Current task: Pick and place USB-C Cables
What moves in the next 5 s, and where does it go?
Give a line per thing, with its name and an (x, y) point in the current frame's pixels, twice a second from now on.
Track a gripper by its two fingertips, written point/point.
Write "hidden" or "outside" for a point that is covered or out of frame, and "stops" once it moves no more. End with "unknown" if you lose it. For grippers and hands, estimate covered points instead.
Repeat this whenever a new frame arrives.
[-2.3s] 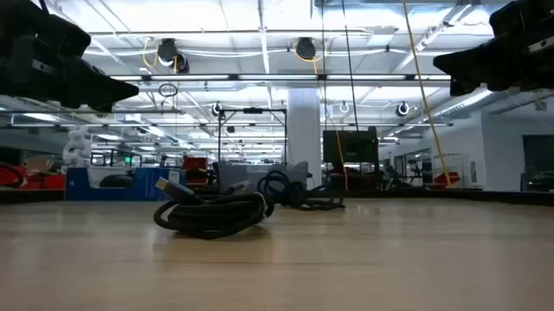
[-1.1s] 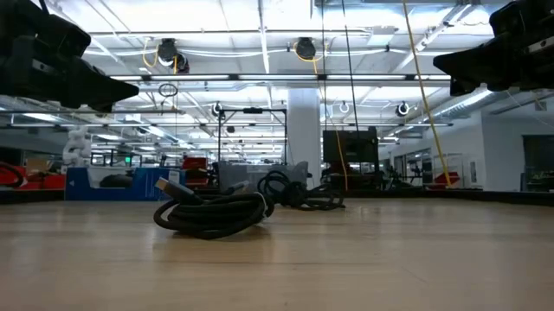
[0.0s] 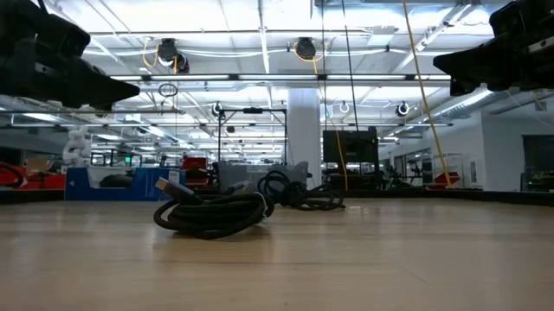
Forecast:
robot's left gripper: (138, 91)/(138, 91) (140, 76)/(140, 76) (138, 11)/(138, 11) outside outside outside outside outside outside outside (219, 118)/(207, 102)
robot's right gripper: (438, 69)/(438, 69) (438, 69)/(438, 69) (438, 68)/(438, 68) (438, 68)/(438, 68) (437, 69)/(437, 69) outside outside outside outside (364, 24)/(364, 24) (363, 25)/(363, 25)

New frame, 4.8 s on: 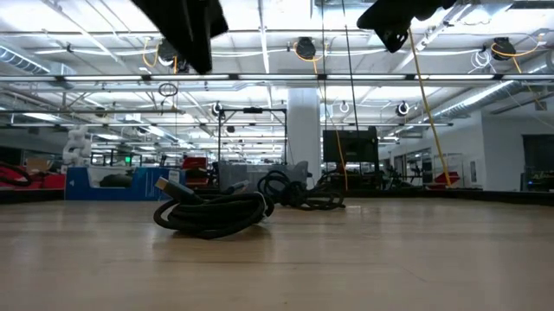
coiled black cable with white tie: (214, 212) (214, 212) (214, 212) (211, 212) (203, 212) (195, 212) (212, 152) (230, 92) (239, 96) (242, 85) (243, 108)
robot's left gripper: (208, 75)/(188, 53) (227, 150)/(226, 142) (221, 197)/(230, 202) (206, 211)/(211, 221) (214, 219)/(212, 225) (217, 220)/(214, 222) (221, 144)/(219, 144) (236, 88)/(237, 87) (245, 98)/(247, 99) (241, 87)/(243, 87) (247, 135)/(249, 137)
robot's right gripper: (363, 24)/(363, 24) (363, 24)/(363, 24) (366, 14)/(366, 14) (366, 11)/(366, 11) (364, 8)/(364, 8) (365, 8)/(365, 8) (367, 19)/(367, 19) (368, 21)/(368, 21) (370, 25)/(370, 25) (370, 24)/(370, 24) (367, 21)/(367, 21)

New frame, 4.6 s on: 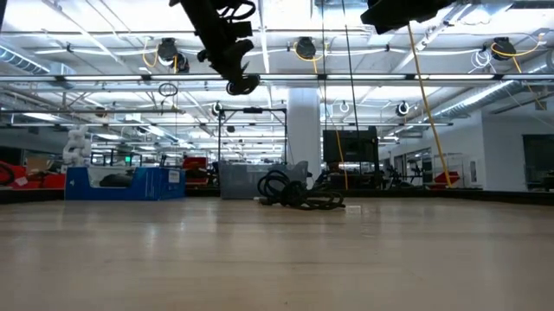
coiled black cable with white tie: (242, 83) (243, 115) (243, 146) (243, 178) (243, 185) stops
robot's left gripper: (240, 87)/(242, 88) (249, 145)/(252, 146) (244, 173)/(246, 175) (247, 177)/(250, 178) (244, 179)/(248, 181) (248, 138)/(254, 139) (244, 72)/(249, 68) (227, 81)/(232, 74) (236, 70)/(241, 61) (239, 65)/(244, 57) (240, 66)/(245, 58)
robot's right gripper: (367, 20)/(367, 20) (368, 23)/(368, 23) (371, 28)/(371, 28) (373, 31)/(373, 31) (373, 31)/(373, 31) (366, 37)/(366, 37) (351, 49)/(351, 49) (333, 110)/(333, 110) (328, 168)/(329, 170) (322, 180)/(327, 185) (323, 191)/(327, 194)

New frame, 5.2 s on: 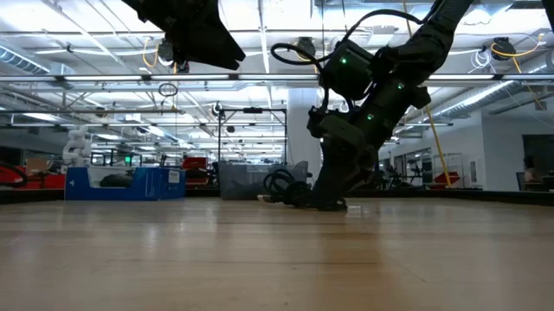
knotted black cable bundle: (302, 193) (303, 193) (292, 170) (288, 108) (283, 75) (270, 117) (266, 147) (266, 156) (269, 165) (272, 178) (273, 181)
robot's left gripper: (240, 66)/(244, 58) (240, 66)/(245, 57) (252, 45)/(256, 38) (242, 53)/(247, 48) (214, 59)/(219, 52) (215, 58)/(219, 51) (216, 57)/(220, 51) (216, 56)/(220, 49) (217, 55)/(221, 48) (217, 55)/(221, 48) (219, 48)/(222, 40)
robot's right gripper: (324, 195)/(329, 197) (327, 197)/(329, 197) (319, 173)/(320, 173) (306, 104)/(306, 104) (299, 62)/(300, 63) (286, 117)/(286, 117) (285, 150)/(286, 149) (283, 153)/(284, 152) (289, 161)/(289, 160) (287, 161)/(289, 160) (300, 117)/(303, 118)

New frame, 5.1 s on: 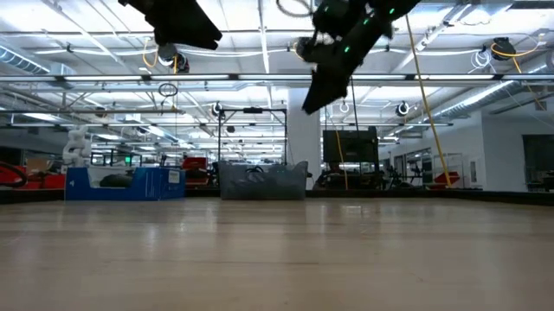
robot's left gripper: (218, 46)/(221, 38) (199, 47)/(199, 36) (172, 12)/outside outside outside outside outside outside outside outside outside
robot's right gripper: (308, 105)/(311, 107) (355, 63)/(354, 71) (392, 53)/(387, 64) (398, 50)/(391, 61) (394, 45)/(386, 55) (394, 45)/(386, 55) (387, 38)/(380, 49) (374, 28)/(369, 39) (374, 18)/(367, 30) (371, 5)/(362, 16) (377, 2)/(365, 14)

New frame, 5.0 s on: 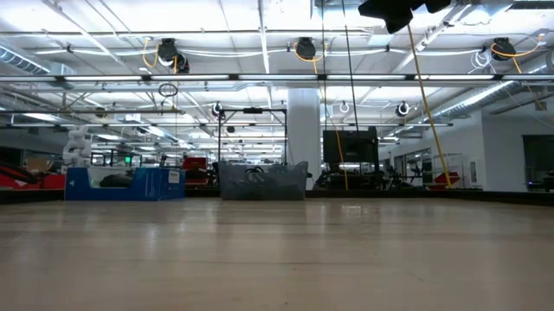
thin flat dark cable bundle: hidden hidden (48, 143) (171, 79) (217, 77) (248, 68) (260, 63) (268, 108) (271, 136) (268, 153) (267, 167)
robot's left gripper: outside outside outside (166, 83)/(168, 82) (213, 83)/(214, 83) (245, 68)/(246, 68) (253, 68)/(254, 69) (264, 112)/(265, 112) (261, 147)/(261, 148) (255, 168)/(256, 169) (254, 172)/(255, 173)
robot's right gripper: (377, 2)/(365, 14) (377, 3)/(365, 12) (392, 32)/(378, 39) (398, 71)/(383, 72) (383, 73)/(373, 73) (381, 66)/(375, 74) (378, 63)/(374, 75) (373, 53)/(367, 63) (360, 54)/(357, 63) (355, 55)/(354, 63) (355, 55)/(354, 63)

